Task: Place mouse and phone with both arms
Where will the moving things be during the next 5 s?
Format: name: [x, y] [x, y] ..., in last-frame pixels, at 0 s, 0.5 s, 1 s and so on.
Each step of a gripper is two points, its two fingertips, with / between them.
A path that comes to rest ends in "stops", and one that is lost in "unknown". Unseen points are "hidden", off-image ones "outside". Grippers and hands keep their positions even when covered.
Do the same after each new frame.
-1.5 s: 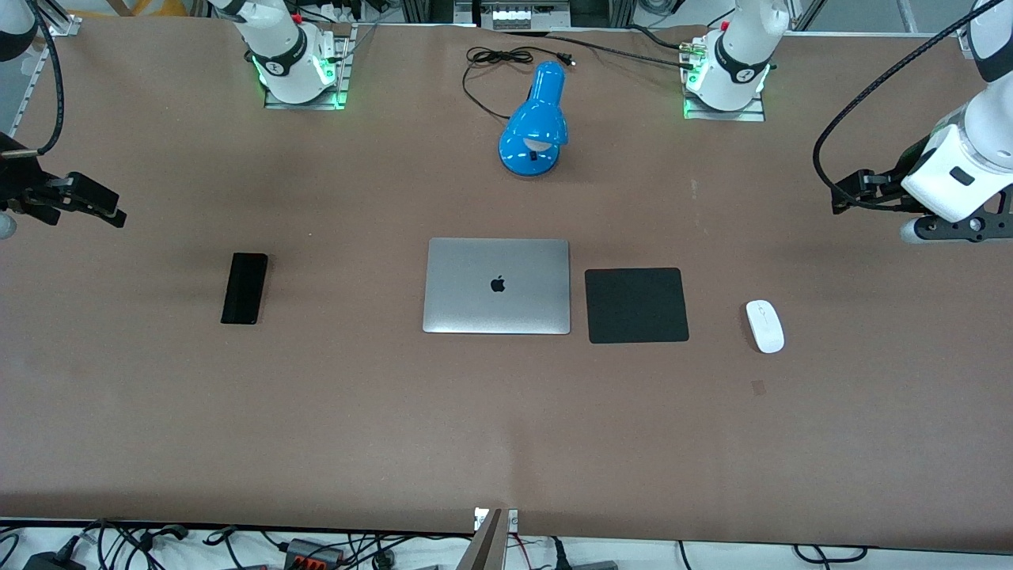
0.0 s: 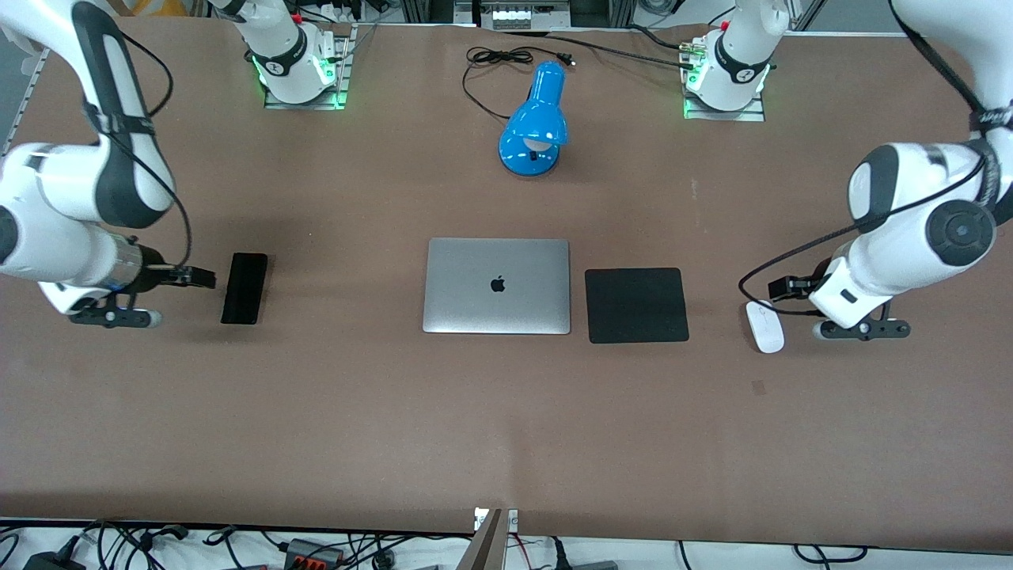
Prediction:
black smartphone: [245, 288] [245, 288] [245, 288] [246, 288] [248, 289] [251, 290] [300, 294] [368, 299] [375, 298] stops
white computer mouse: [765, 325] [765, 325] [765, 325] [760, 324] [741, 322] [723, 320] [678, 307] [624, 289] [630, 296] stops
robot's left gripper: [775, 299]/[825, 298] [757, 328]/[801, 328] [753, 330]/[796, 329] [750, 325]/[788, 324] [750, 327]/[777, 326] [730, 328]/[756, 329] [660, 306]/[687, 307] [609, 286]/[635, 289] [620, 296]/[646, 299] [643, 304]/[687, 305] [780, 298]/[833, 294]
robot's right gripper: [168, 280]/[213, 283] [213, 281]/[252, 284] [222, 284]/[261, 288] [226, 284]/[265, 287] [226, 283]/[264, 287] [231, 285]/[263, 287] [271, 297]/[306, 296] [353, 296]/[385, 296] [361, 294]/[393, 294] [345, 306]/[387, 306] [233, 291]/[287, 297]

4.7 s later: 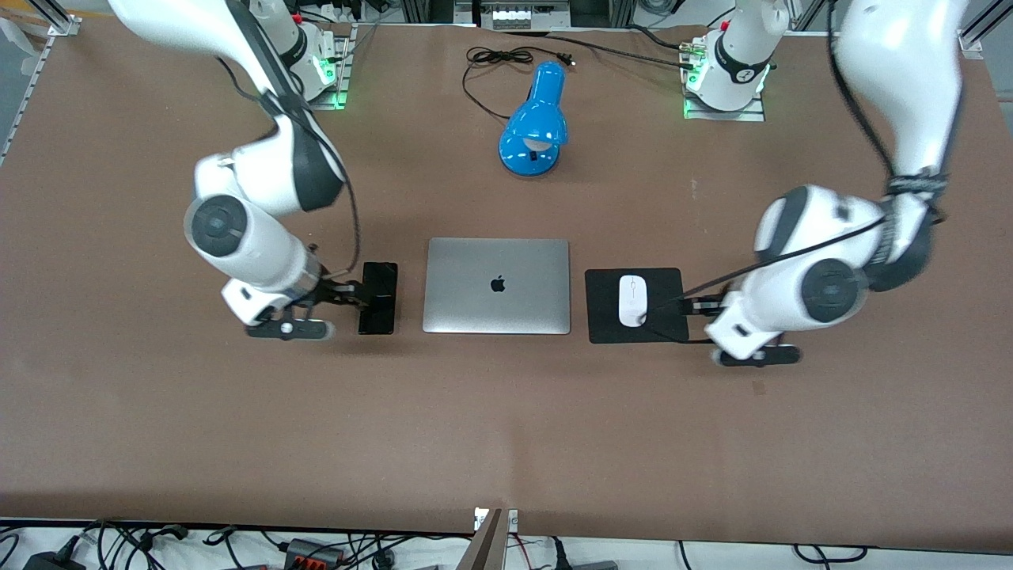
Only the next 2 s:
robot's left gripper: [687, 308]/[734, 305] [841, 285]/[898, 279] [853, 233]/[915, 227] [855, 220]/[919, 213] [834, 203]/[897, 198]
robot's right gripper: [314, 304]/[361, 305] [185, 289]/[241, 298] [50, 289]/[110, 296] [44, 272]/[105, 277] [59, 249]/[119, 252]

